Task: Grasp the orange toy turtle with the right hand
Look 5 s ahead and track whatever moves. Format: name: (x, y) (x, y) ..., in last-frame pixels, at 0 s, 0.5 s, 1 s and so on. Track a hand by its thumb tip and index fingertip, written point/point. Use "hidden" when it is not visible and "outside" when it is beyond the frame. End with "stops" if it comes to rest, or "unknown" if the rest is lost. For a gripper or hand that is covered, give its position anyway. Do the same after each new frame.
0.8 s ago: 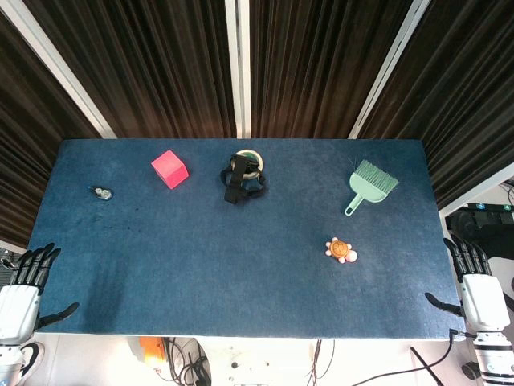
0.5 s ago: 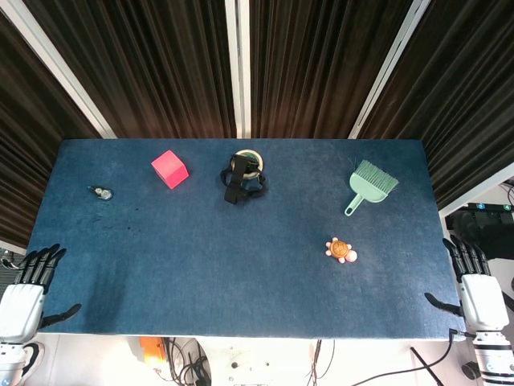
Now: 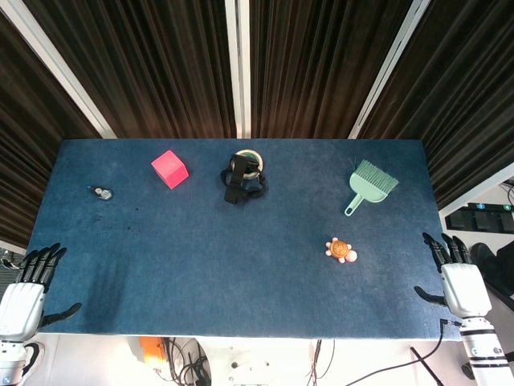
right robot hand: (415, 287)/(423, 233) (377, 268)/(372, 227) (356, 261)/(344, 227) (349, 260)/(339, 234) (346, 257)/(336, 237) (345, 254)/(336, 236) (349, 262)/(337, 235) (344, 264)/(337, 243) (341, 261)/(336, 244) (344, 265)/(337, 244) (343, 265)/(330, 237)

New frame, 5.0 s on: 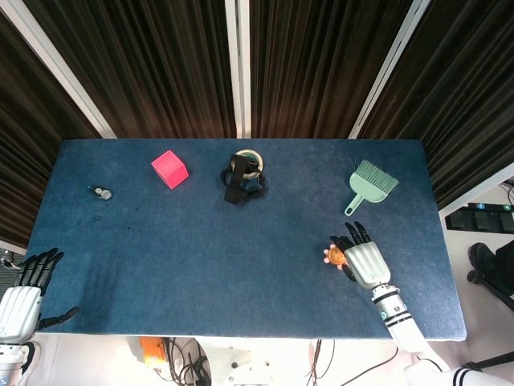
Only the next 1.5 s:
right robot hand: (343, 265)/(330, 237) (340, 265)/(333, 246) (342, 261)/(337, 243) (353, 271)/(342, 222)

